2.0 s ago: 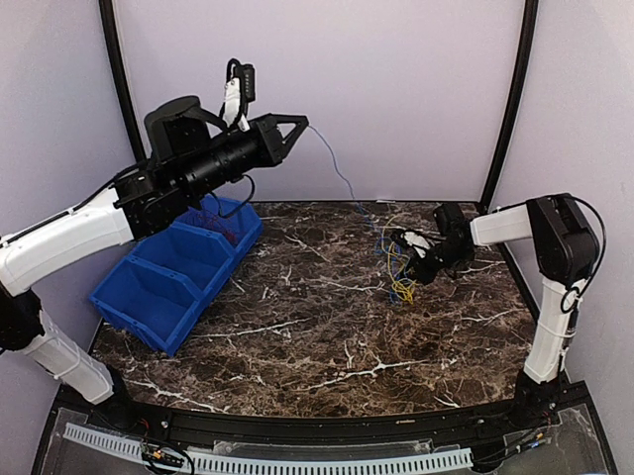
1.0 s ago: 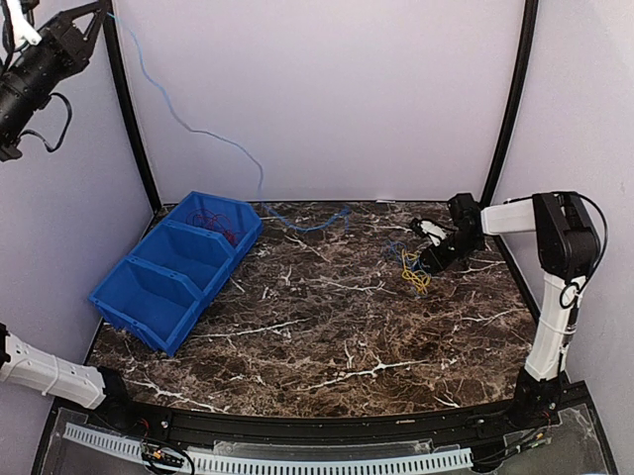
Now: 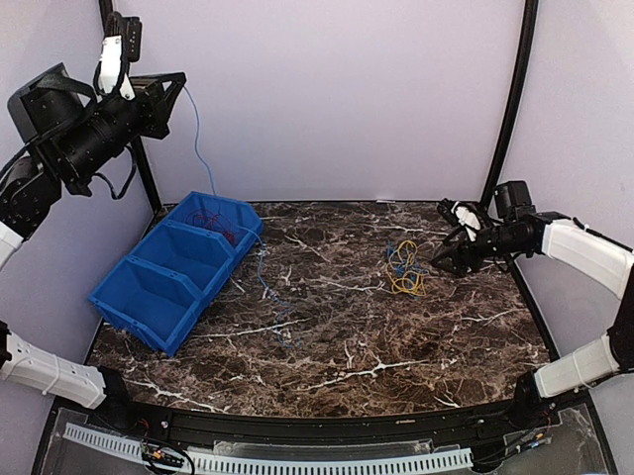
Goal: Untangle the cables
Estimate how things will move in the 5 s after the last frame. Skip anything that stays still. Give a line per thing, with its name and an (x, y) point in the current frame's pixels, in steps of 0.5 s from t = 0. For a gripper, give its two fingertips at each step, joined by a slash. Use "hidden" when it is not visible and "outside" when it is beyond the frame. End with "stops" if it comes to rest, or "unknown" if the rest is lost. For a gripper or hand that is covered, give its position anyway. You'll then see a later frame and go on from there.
blue cable: (242, 228) (198, 186) (176, 224) (178, 246) (183, 261) (184, 264) (184, 264) (184, 264) hidden hidden hidden
blue cable: (402, 261) (402, 261) (402, 261) (402, 261) (402, 261) (402, 261) (402, 261) (402, 261) (396, 278) (390, 303) (390, 310)
blue cable: (407, 267) (407, 267) (407, 267) (407, 267) (407, 267) (407, 267) (407, 267) (407, 267) (404, 285) (403, 310) (406, 317)
yellow cable: (405, 271) (405, 271) (405, 271) (405, 271) (405, 271) (405, 271) (405, 271) (405, 271) (404, 284) (403, 305) (403, 311)
robot's left gripper: (183, 76)/(184, 76) (194, 40)/(196, 40) (132, 75)/(133, 75) (149, 156)/(150, 156) (166, 216)/(167, 216) (160, 228)/(181, 223) (219, 230)/(236, 233) (277, 260)/(292, 267) (312, 294)/(327, 300) (312, 286)/(329, 290) (347, 300)/(357, 301)
robot's right gripper: (433, 263)/(445, 243) (432, 272)/(444, 251) (431, 274)/(443, 253) (431, 277)/(442, 255) (430, 279)/(441, 258) (430, 279)/(441, 258) (429, 282)/(440, 261) (422, 258)/(435, 242) (403, 257)/(415, 246) (395, 301)/(399, 285) (402, 298)/(406, 280)

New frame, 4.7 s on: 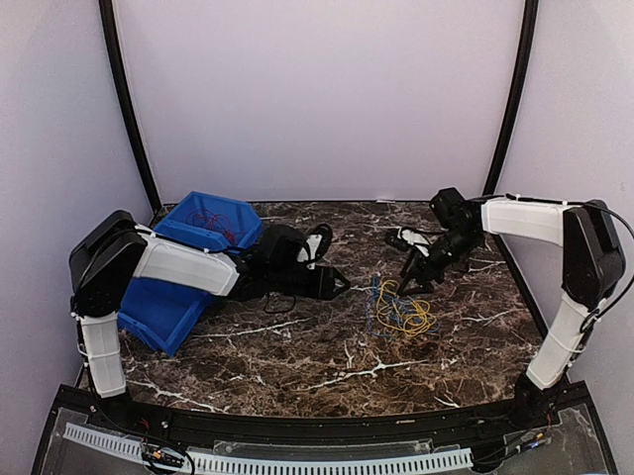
blue cable: (390, 310) (390, 310) (390, 310) (380, 311) (370, 313) (323, 235) (263, 149) (185, 152) (168, 168) (172, 189) (167, 209)
blue cable: (406, 317) (406, 317) (406, 317) (401, 320) (396, 323) (393, 311) (393, 309) (393, 307) (393, 304) (396, 305) (397, 309)
yellow cable: (403, 311) (403, 311) (403, 311) (400, 316) (397, 323) (391, 317) (388, 316) (388, 314) (390, 312) stops
robot's left gripper: (334, 285)/(349, 286) (353, 309)/(365, 311) (366, 311)/(368, 312) (356, 317)/(356, 317) (333, 304)/(334, 305) (256, 183)/(256, 183) (171, 57)/(172, 57) (108, 20)/(109, 20) (147, 81)/(148, 81) (140, 101)/(140, 101) (158, 161)/(158, 161)
robot's right gripper: (399, 294)/(403, 276) (401, 296)/(405, 279) (389, 273)/(393, 256) (369, 306)/(370, 290) (360, 309)/(360, 304) (374, 297)/(375, 294) (377, 295)/(378, 292) (377, 294)/(380, 288) (390, 292)/(398, 276) (402, 286)/(413, 261) (404, 299)/(416, 272)

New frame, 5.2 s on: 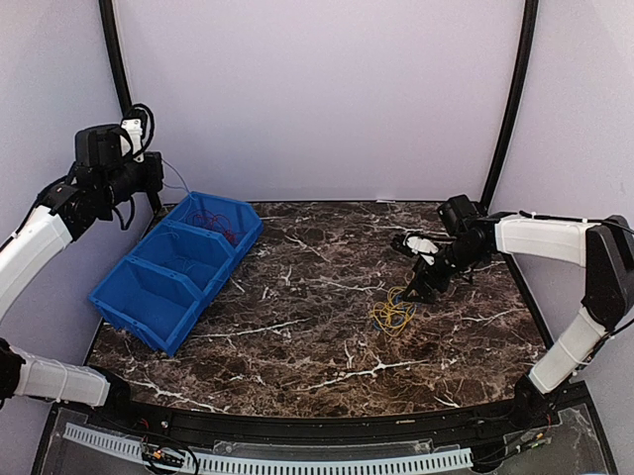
blue cable: (176, 218) (147, 185) (163, 190) (163, 212) (184, 244) (190, 253) (194, 258) (194, 260) (194, 260) hidden (194, 260)
blue cable: (397, 309) (397, 309) (397, 309) (397, 309) (397, 309) (397, 309) (397, 309) (397, 309) (407, 303) (430, 290) (431, 289)
yellow cable: (393, 312) (393, 312) (393, 312) (393, 312) (393, 312) (393, 312) (393, 312) (398, 306) (412, 294) (431, 285) (434, 286)
robot's left gripper: (158, 161)/(159, 161) (126, 101)/(127, 101) (120, 90)/(121, 90) (136, 126)/(137, 126) (156, 186)/(157, 186) (160, 232)/(160, 232) (162, 246)/(173, 246) (168, 205)/(188, 204) (290, 233)/(304, 239) (359, 278)/(370, 285) (377, 275)/(389, 281)
robot's right gripper: (404, 298)/(416, 271) (404, 299)/(416, 271) (404, 302)/(416, 275) (404, 303)/(416, 276) (404, 303)/(415, 276) (404, 305)/(414, 279) (403, 305)/(414, 279) (413, 288)/(426, 261) (432, 236)/(453, 209) (449, 315)/(462, 285) (447, 284)/(455, 261)

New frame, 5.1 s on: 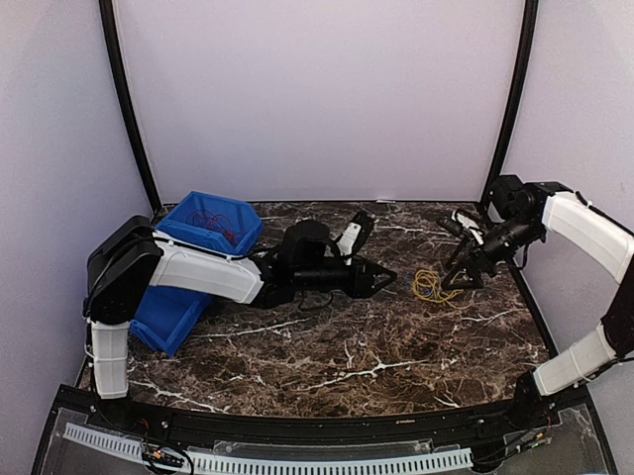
yellow cable: (434, 287) (435, 294) (436, 301) (434, 303) (429, 302) stops
robot's left gripper: (382, 271)/(395, 278) (417, 285)/(426, 296) (452, 277)/(452, 278) (435, 277)/(435, 277) (403, 281)/(411, 285) (399, 280)/(411, 282) (411, 295)/(418, 294) (410, 300)/(416, 298) (404, 304)/(411, 302) (397, 306)/(406, 304) (411, 303)/(412, 303)
robot's right gripper: (443, 286)/(448, 267) (437, 270)/(437, 258) (438, 268)/(437, 256) (449, 260)/(441, 245) (444, 269)/(454, 256) (444, 287)/(453, 277) (439, 293)/(449, 282) stops

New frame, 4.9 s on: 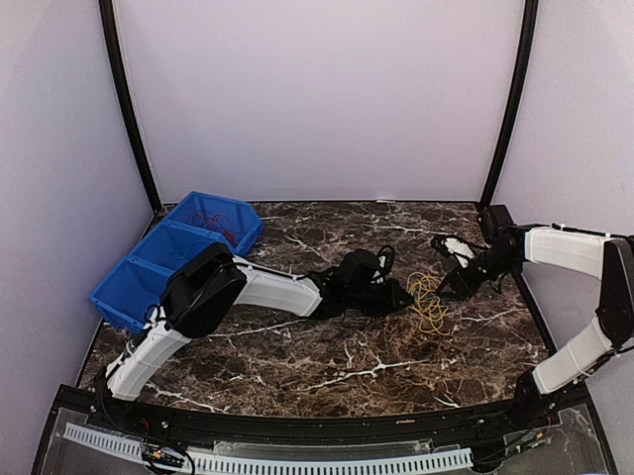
blue cable: (436, 300) (431, 305) (424, 311) (402, 321) (353, 281) (257, 202) (228, 207) (275, 214) (253, 196) (166, 226) (189, 236)
yellow cable: (427, 302) (422, 308) (415, 315) (400, 330) (387, 318) (363, 280) (373, 264) (405, 267) (430, 262) (447, 276) (449, 280)
robot's left gripper: (410, 303)/(413, 302) (403, 308)/(404, 308) (390, 289)/(390, 289) (357, 302)/(358, 302) (308, 257)/(309, 256) (178, 124)/(179, 124) (152, 89)/(153, 89) (244, 185)/(245, 185) (178, 137)/(179, 137) (144, 125)/(145, 125) (148, 136)/(149, 136)
robot's right gripper: (438, 293)/(447, 282) (436, 290)/(446, 278) (401, 297)/(405, 273) (371, 329)/(371, 308) (372, 320)/(372, 315) (382, 306)/(383, 303) (397, 292)/(398, 290) (429, 277)/(429, 276) (458, 279)/(458, 279) (454, 282)/(459, 277) (446, 253)/(460, 235)

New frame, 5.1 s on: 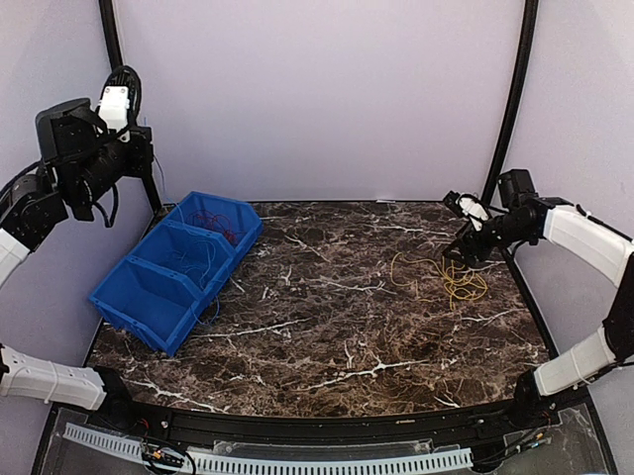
blue cable: (194, 237) (195, 206) (175, 231) (190, 249) (195, 258) (196, 259) (196, 259) hidden (196, 259) stops
yellow cable: (449, 280) (449, 280) (449, 280) (449, 280) (449, 280) (449, 280) (449, 280) (443, 280) (436, 280) (430, 282) (430, 283)
robot's left gripper: (147, 131)/(149, 131) (147, 111)/(149, 112) (123, 137)/(124, 137) (159, 213)/(160, 213) (177, 251)/(187, 250) (164, 217)/(185, 212) (270, 236)/(287, 238) (302, 263)/(317, 263) (338, 279)/(353, 284) (356, 263)/(369, 267) (370, 271)/(371, 271)
robot's right gripper: (443, 254)/(457, 237) (432, 281)/(444, 264) (430, 283)/(442, 266) (430, 284)/(441, 267) (430, 285)/(441, 268) (432, 283)/(443, 268) (427, 260)/(441, 246) (398, 267)/(404, 258) (373, 262)/(374, 261) (372, 269)/(373, 268) (372, 273)/(373, 271)

